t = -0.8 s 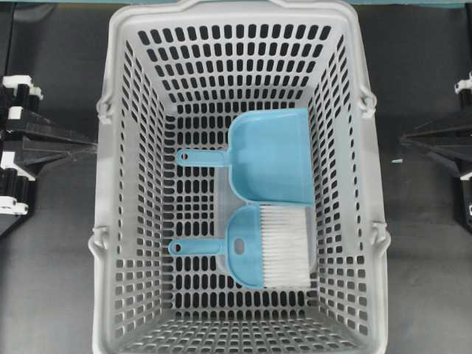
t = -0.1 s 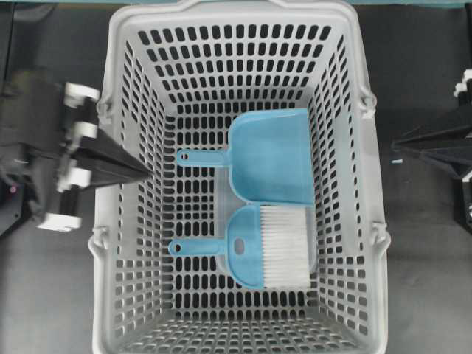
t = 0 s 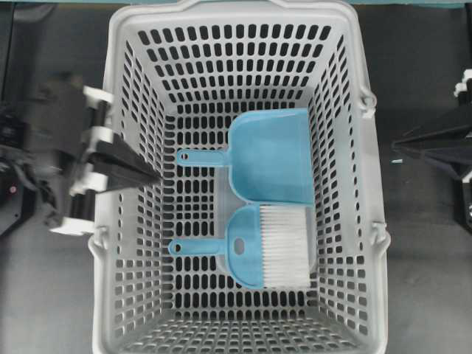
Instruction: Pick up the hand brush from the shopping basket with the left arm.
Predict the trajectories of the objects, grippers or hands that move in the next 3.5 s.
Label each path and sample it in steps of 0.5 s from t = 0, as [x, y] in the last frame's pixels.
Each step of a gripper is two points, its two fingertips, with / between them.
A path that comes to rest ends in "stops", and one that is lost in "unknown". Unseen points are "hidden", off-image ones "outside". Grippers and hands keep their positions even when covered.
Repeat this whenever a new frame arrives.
blue hand brush with white bristles: [252, 246] [252, 246] [252, 246] [252, 246] [253, 247] [255, 248] [258, 250] [260, 251]
left gripper: [161, 177]/[160, 181] [186, 195]/[185, 203] [205, 221]/[201, 252] [203, 231]/[201, 253] [202, 239]/[201, 255] stops
right gripper: [392, 143]/[392, 148] [395, 122]/[403, 170] [398, 121]/[404, 170] [398, 122]/[404, 170] [398, 123]/[404, 171] stops

